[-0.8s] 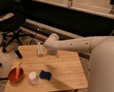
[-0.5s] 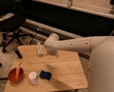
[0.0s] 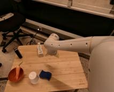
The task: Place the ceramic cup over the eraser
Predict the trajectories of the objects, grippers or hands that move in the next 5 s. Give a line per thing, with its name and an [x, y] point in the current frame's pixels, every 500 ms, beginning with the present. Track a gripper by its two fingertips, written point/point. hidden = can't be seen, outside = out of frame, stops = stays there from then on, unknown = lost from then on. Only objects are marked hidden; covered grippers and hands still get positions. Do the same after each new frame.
white ceramic cup: [34, 78] [34, 78] [34, 78] [34, 78] [34, 78] [34, 78] [34, 78] [34, 78] [34, 78] [34, 77] [34, 74]
robot's right gripper: [56, 57]/[44, 56] [56, 57]/[44, 56] [56, 57]/[44, 56] [56, 57]/[44, 56] [51, 61]/[38, 63] [44, 65]/[30, 72] [37, 69]/[22, 79] [36, 73]/[22, 83] [39, 70]/[26, 79] [37, 73]/[25, 81] [34, 75]/[29, 79]

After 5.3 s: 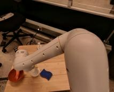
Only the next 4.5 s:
white ceramic cup: [34, 71] [33, 53] [25, 45] [19, 42] [18, 42] [16, 44] [15, 46] [15, 47] [17, 48] [18, 52]
robot's right gripper: [32, 71]/[31, 71] [30, 53]/[30, 53] [21, 44]/[20, 44] [15, 40]/[14, 40] [12, 42]/[11, 42] [10, 44]/[9, 45] [13, 45]/[9, 47] [18, 44]/[6, 49] [20, 43]/[6, 48] [19, 42]/[6, 47]

